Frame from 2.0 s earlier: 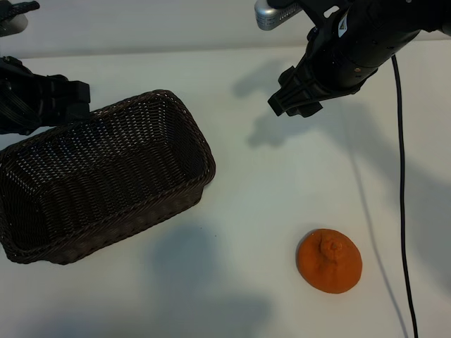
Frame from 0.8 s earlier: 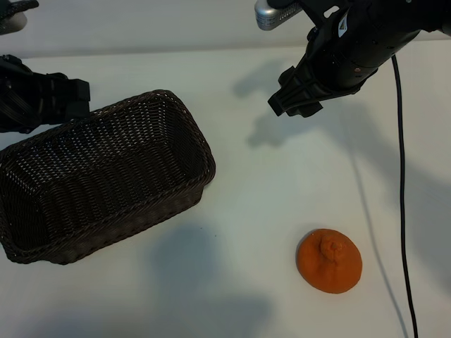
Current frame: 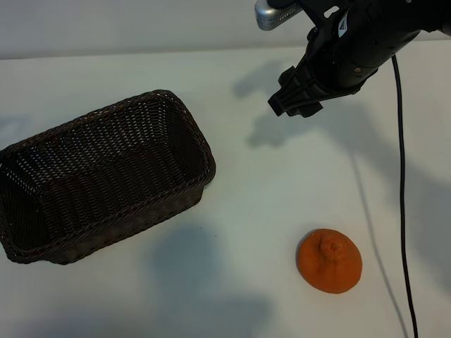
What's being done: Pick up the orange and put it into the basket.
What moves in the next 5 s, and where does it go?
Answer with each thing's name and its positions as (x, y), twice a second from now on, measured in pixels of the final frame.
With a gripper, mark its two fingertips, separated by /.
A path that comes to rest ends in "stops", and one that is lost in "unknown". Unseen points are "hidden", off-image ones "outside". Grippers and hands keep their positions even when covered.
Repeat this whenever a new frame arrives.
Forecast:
dark brown wicker basket: (104, 176) (104, 176) (104, 176) (101, 177) (97, 178) (98, 180) (104, 186) (112, 189) (127, 187) (142, 185) (143, 161)
robot's left gripper: outside outside outside/(16, 198) outside/(18, 210) outside/(25, 218) (12, 239)/(35, 225) (14, 235)/(36, 221) (12, 214)/(36, 201) (40, 186)/(62, 174) (51, 174)/(71, 162) (56, 163)/(75, 150)
robot's right gripper: (290, 107)/(322, 87) (290, 107)/(322, 87) (291, 108)/(323, 88) (293, 112)/(325, 91) (293, 112)/(325, 92) (294, 114)/(326, 93) (294, 114)/(327, 94) (294, 115)/(327, 94) (297, 118)/(329, 97) (298, 121)/(330, 100) (299, 121)/(331, 101)

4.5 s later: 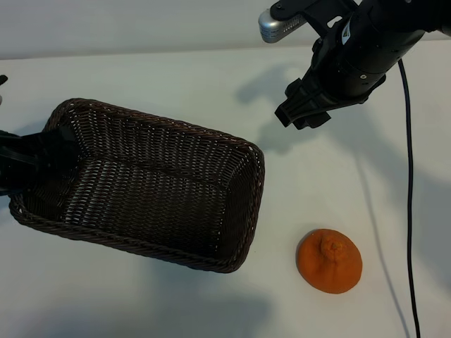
dark brown wicker basket: (142, 184) (143, 160) (143, 135) (160, 128) (177, 121) (192, 117) (203, 126) (218, 138) (223, 139) stops
robot's left gripper: (51, 174)/(72, 161) (56, 162)/(75, 149) (52, 135)/(68, 121) (66, 121)/(79, 106) (115, 116)/(128, 102) (113, 126)/(126, 111) (125, 135)/(138, 120) (135, 135)/(154, 111) (124, 112)/(144, 92) (105, 117)/(131, 102) (63, 124)/(97, 120)
robot's right gripper: (298, 121)/(330, 100) (299, 122)/(331, 101) (299, 122)/(331, 101) (300, 123)/(332, 102) (301, 124)/(333, 103) (302, 126)/(334, 105) (303, 127)/(335, 106) (303, 128)/(335, 107) (304, 128)/(336, 107) (305, 131)/(338, 110) (296, 131)/(330, 113)

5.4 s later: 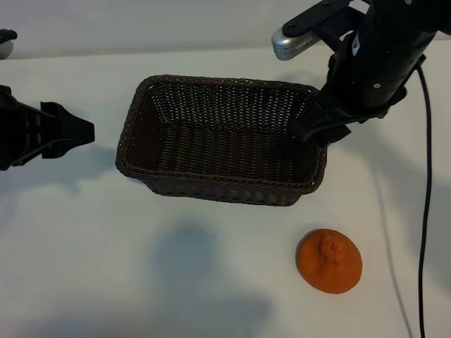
orange: (329, 261) (329, 261) (329, 261) (329, 261) (329, 261) (329, 260) (329, 260) (330, 260) (333, 257) (340, 242) (321, 201)
robot's left gripper: (55, 134)/(90, 133) (47, 114)/(83, 111) (45, 109)/(81, 105) stops
robot's right gripper: (320, 140)/(352, 121) (358, 114)/(395, 91) (382, 177)/(417, 154) (361, 205)/(395, 185) (361, 239)/(395, 221) (334, 254)/(364, 236) (321, 258)/(349, 241) (327, 252)/(339, 245) (333, 254)/(338, 251) (340, 235)/(345, 233) (328, 172)/(334, 169)

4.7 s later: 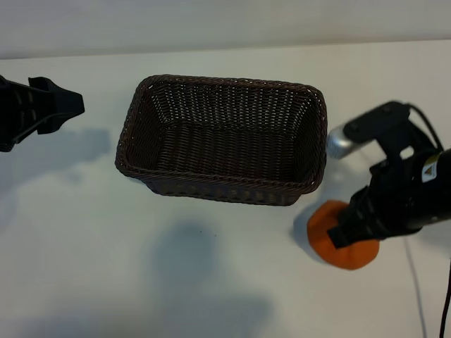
orange: (343, 234) (309, 182) (273, 136) (234, 129) (227, 135) (224, 147) (223, 158) stops
robot's left gripper: (44, 108)/(80, 103) (45, 108)/(80, 104) (45, 110)/(81, 106) (45, 110)/(81, 106) (45, 110)/(81, 106) (45, 110)/(81, 106) (45, 110)/(81, 106) (46, 111)/(81, 106) (46, 112)/(82, 108) (46, 112)/(82, 108) (53, 116)/(87, 110)
robot's right gripper: (344, 223)/(349, 220) (315, 145)/(321, 141) (266, 122)/(271, 119) (230, 115)/(234, 112) (222, 127)/(226, 124) (214, 154)/(217, 151) (211, 156)/(218, 150) (199, 163)/(224, 143) (212, 140)/(238, 119) (234, 130)/(261, 109) (253, 133)/(281, 111)

